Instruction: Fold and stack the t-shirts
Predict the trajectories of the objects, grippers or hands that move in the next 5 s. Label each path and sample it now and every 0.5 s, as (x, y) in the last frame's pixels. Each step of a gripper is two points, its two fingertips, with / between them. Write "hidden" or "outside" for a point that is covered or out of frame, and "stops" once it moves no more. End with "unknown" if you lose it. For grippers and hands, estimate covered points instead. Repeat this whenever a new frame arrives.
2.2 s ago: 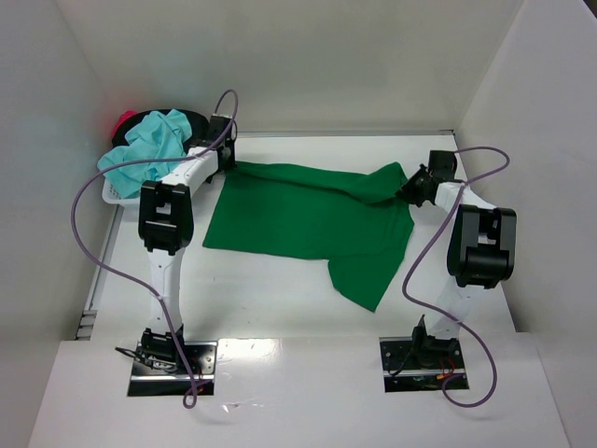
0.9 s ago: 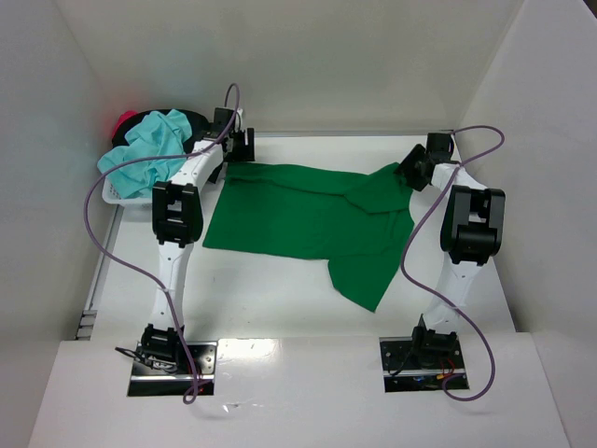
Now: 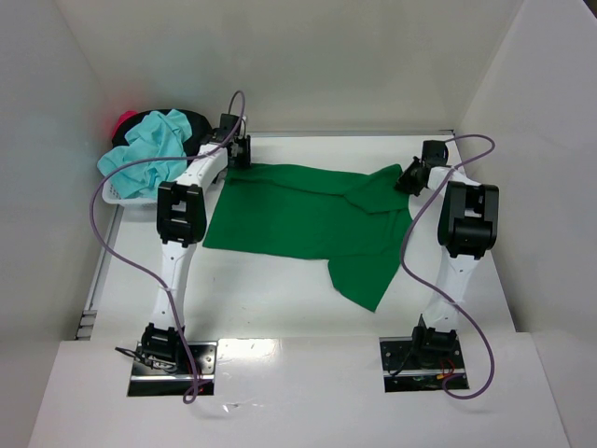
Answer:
green t-shirt: (319, 220) (320, 213) (320, 206) (321, 200) (320, 200) (319, 201) (319, 201) (319, 201) (319, 201) (321, 204) (324, 209)
robot's left gripper: (239, 166)/(249, 166) (233, 160)/(233, 160) (227, 161)/(227, 161) (219, 165)/(226, 164) (217, 129)/(244, 126) (216, 187)/(245, 183) (207, 233)/(234, 222) (203, 242)/(227, 228) stops
robot's right gripper: (396, 188)/(396, 188) (397, 183)/(397, 183) (398, 167)/(398, 167) (393, 162)/(394, 162) (393, 138)/(412, 148) (391, 192)/(415, 208) (390, 218)/(412, 237) (390, 234)/(404, 246) (387, 238)/(394, 244) (395, 247)/(395, 247) (400, 253)/(400, 253)

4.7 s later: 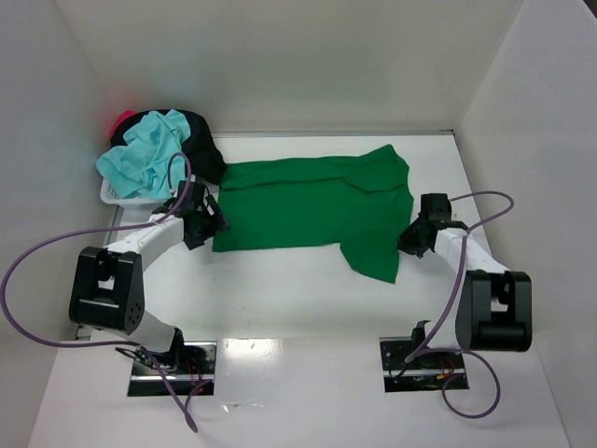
green t-shirt: (322, 206) (325, 210) (325, 210) (325, 210) (324, 204) (322, 197) (321, 192) stops
robot's left gripper: (204, 242)/(226, 228) (205, 246)/(225, 233) (207, 250)/(218, 243) (213, 247)/(213, 247) (210, 217)/(210, 217) (214, 208)/(214, 208) (215, 198)/(215, 198) (215, 197)/(215, 197) (217, 190)/(217, 190) (217, 191)/(224, 187) (219, 181)/(240, 169)
robot's right gripper: (399, 247)/(399, 247) (400, 253)/(400, 253) (400, 253)/(400, 253) (401, 253)/(401, 253) (405, 230)/(405, 230) (405, 209)/(405, 209) (399, 197)/(399, 197) (399, 188)/(399, 188) (400, 188)/(400, 188) (397, 190)/(399, 193) (394, 181)/(408, 198)

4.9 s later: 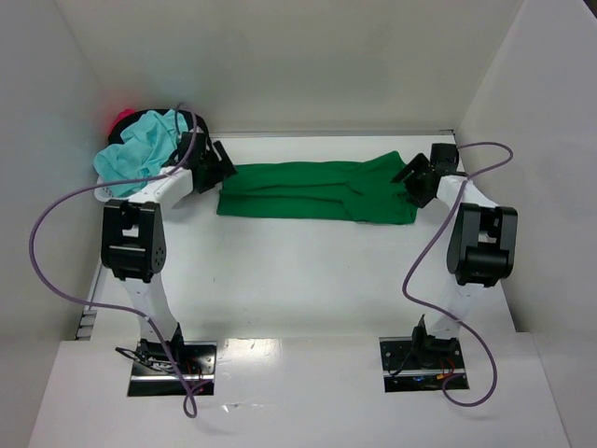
robot's left gripper: (216, 185)/(237, 172) (260, 187)/(282, 183) (297, 202)/(317, 203) (299, 205)/(319, 205) (295, 204)/(316, 203) (307, 205)/(326, 203) (308, 205)/(328, 204) (305, 205)/(325, 204) (296, 206)/(317, 203) (285, 206)/(307, 202) (284, 205)/(306, 201)
robot's right gripper: (393, 182)/(407, 199) (392, 199)/(406, 215) (392, 208)/(403, 220) (397, 216)/(397, 216) (402, 186)/(403, 188) (398, 211)/(405, 218) (398, 215)/(404, 222) (400, 220)/(400, 220) (402, 199)/(402, 199) (398, 173)/(398, 173) (386, 148)/(395, 161)

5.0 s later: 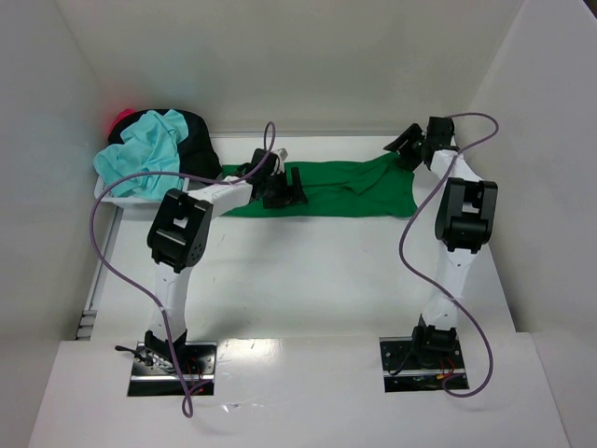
robot's left gripper: (284, 205)/(306, 201) (271, 202)/(293, 196) (250, 199)/(272, 192) (250, 199)/(272, 193) (250, 199)/(272, 193) (250, 199)/(271, 193) (250, 199)/(271, 193) (250, 199)/(271, 193) (250, 199)/(271, 193) (248, 199)/(270, 195) (234, 168)/(258, 179)
robot's right gripper: (386, 148)/(395, 161) (378, 167)/(388, 178) (353, 182)/(361, 189) (356, 180)/(357, 180) (353, 162)/(360, 168) (358, 182)/(367, 189) (354, 188)/(359, 192) (353, 177)/(353, 177) (346, 152)/(350, 155) (346, 161)/(365, 173) (358, 185)/(380, 198)

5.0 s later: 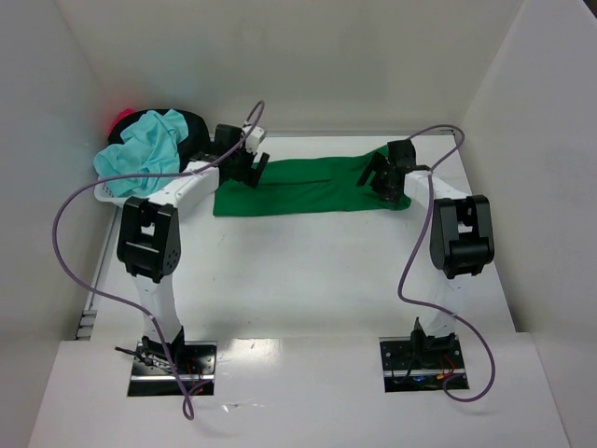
green t-shirt: (314, 184) (315, 186) (316, 189) (324, 212) (333, 246) (333, 246) (327, 240) (305, 238) (304, 238) (305, 237) (311, 230)
robot's left gripper: (235, 167)/(258, 179) (239, 180)/(257, 196) (254, 198)/(270, 215) (285, 243)/(303, 258) (296, 293)/(317, 305) (281, 251)/(308, 260) (255, 237)/(284, 242) (252, 245)/(280, 250) (250, 249)/(278, 253) (252, 253)/(280, 257) (254, 257)/(282, 261)
robot's right gripper: (358, 185)/(380, 198) (358, 177)/(381, 191) (364, 166)/(388, 181) (365, 183)/(389, 198) (362, 191)/(386, 205) (355, 189)/(379, 199) (334, 179)/(360, 185) (285, 178)/(310, 179) (298, 176)/(324, 177) (308, 171)/(333, 172) (316, 163)/(341, 166)

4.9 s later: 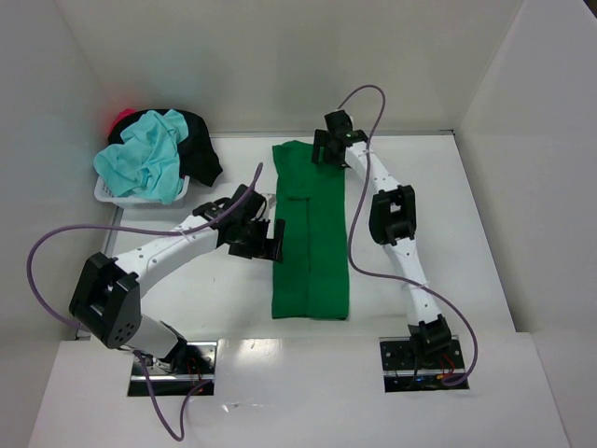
green t-shirt: (311, 230) (311, 230) (311, 230) (311, 230) (311, 230) (311, 230) (311, 230) (311, 230) (311, 220) (311, 208) (311, 200)
robot's left gripper: (253, 257)/(281, 261) (254, 267)/(281, 269) (259, 277)/(285, 277) (254, 288)/(280, 286) (259, 309)/(285, 310) (262, 311)/(284, 311) (268, 311)/(284, 310) (278, 311)/(278, 311) (276, 305)/(276, 305) (281, 259)/(281, 259) (276, 217)/(276, 217)
robot's right gripper: (317, 163)/(342, 166) (325, 169)/(352, 174) (326, 244)/(354, 253) (330, 283)/(357, 297) (335, 306)/(356, 317) (338, 310)/(349, 315) (339, 310)/(346, 314) (343, 311)/(343, 311) (344, 304)/(344, 304) (347, 254)/(347, 254) (338, 214)/(338, 214)

